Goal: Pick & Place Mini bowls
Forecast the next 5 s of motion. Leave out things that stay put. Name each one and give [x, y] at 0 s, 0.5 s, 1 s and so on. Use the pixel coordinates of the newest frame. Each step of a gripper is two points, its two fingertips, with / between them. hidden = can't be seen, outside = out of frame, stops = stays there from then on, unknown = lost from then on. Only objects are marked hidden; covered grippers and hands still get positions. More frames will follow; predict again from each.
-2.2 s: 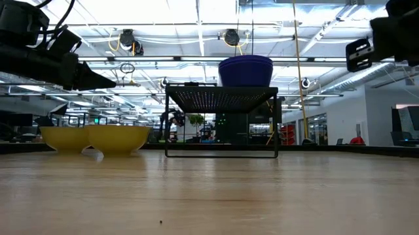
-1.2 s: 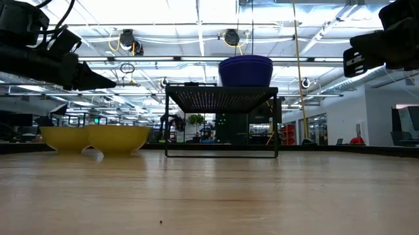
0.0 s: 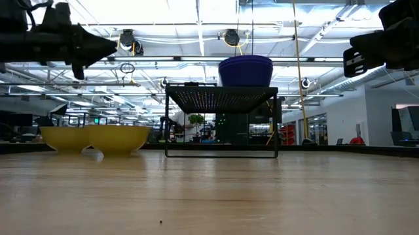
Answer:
robot's left gripper: [116, 47]/[116, 43] [114, 55]/[115, 52] [113, 80]/[122, 74] [130, 109]/[143, 106] [114, 121]/[126, 122] [108, 124]/[119, 126] [105, 130]/[117, 131] [105, 135]/[117, 136] stops

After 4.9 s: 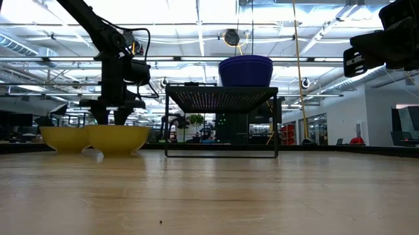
yellow mini bowl: [128, 140] [128, 140] [128, 140] [128, 140] [128, 140] [128, 140] [128, 140] [129, 140] [130, 140] [132, 137] [143, 113]
robot's left gripper: [107, 135]/[119, 136] [107, 135]/[119, 136] [105, 138]/[116, 140] [109, 138]/[120, 140] [109, 138]/[120, 140] [109, 138]/[120, 140] [113, 139]/[116, 139] [112, 139]/[116, 139] [113, 139]/[116, 139] [117, 137]/[118, 137] [132, 105]/[133, 105]

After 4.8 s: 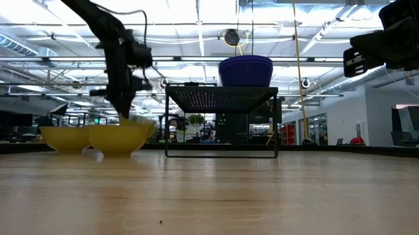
yellow mini bowl: [136, 131] [154, 86] [172, 59] [190, 70] [198, 79] [198, 84] stops
robot's left gripper: [128, 120]/[128, 120] [139, 82]/[139, 82] [162, 45]/[162, 45] [182, 61]/[183, 61] [185, 84]/[186, 84] [185, 86]/[186, 85] [184, 87]/[188, 85] [184, 86]/[190, 83] [178, 77]/[184, 73] [147, 70]/[152, 69] [146, 50]/[150, 48]

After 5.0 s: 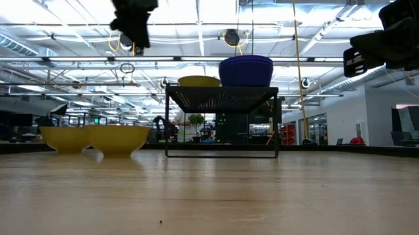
robot's left gripper: [146, 50]/[150, 48] [91, 64]/[96, 62] [67, 103]/[71, 101] [57, 109]/[63, 110] [62, 110]/[71, 110] [71, 124]/[79, 125] [72, 131]/[79, 132] [71, 133]/[78, 132] [69, 132]/[75, 132] [70, 132]/[75, 132] [69, 135]/[74, 135]

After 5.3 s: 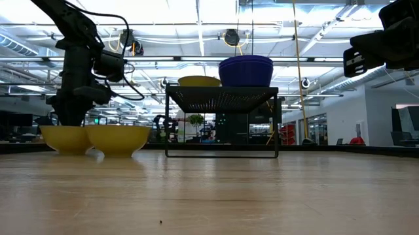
yellow mini bowl with patterned interior: [70, 140] [71, 140] [71, 140] [71, 140] [71, 140] [71, 140] [77, 139] [83, 139] [86, 135] [103, 114] [126, 78]
yellow mini bowl: [118, 140] [119, 140] [119, 140] [119, 140] [119, 140] [119, 140] [125, 141] [131, 141] stops
robot's left gripper: [69, 136]/[74, 136] [73, 136]/[77, 136] [73, 136]/[77, 136] [73, 136]/[77, 136] [80, 136]/[85, 136] [80, 136]/[85, 135] [83, 135]/[83, 135] [77, 136]/[77, 136] [80, 133]/[80, 133] [98, 101]/[98, 101] [116, 72]/[116, 72]

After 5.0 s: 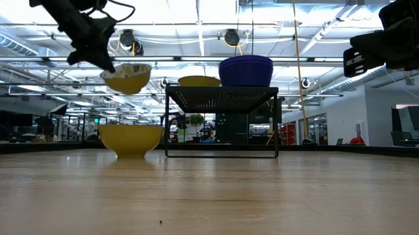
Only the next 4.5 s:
yellow mini bowl with patterned interior: [126, 78] [156, 25] [184, 43] [204, 60] [198, 74] [199, 82] [200, 84] [199, 82] [199, 80] [199, 79]
robot's left gripper: [116, 72]/[116, 72] [142, 27]/[142, 27] [174, 25]/[174, 25] [192, 62]/[192, 62] [184, 71]/[184, 71] [185, 82]/[186, 82] [186, 79]/[187, 78] [185, 74]/[187, 71] [181, 75]/[188, 70] [187, 45]/[193, 39]

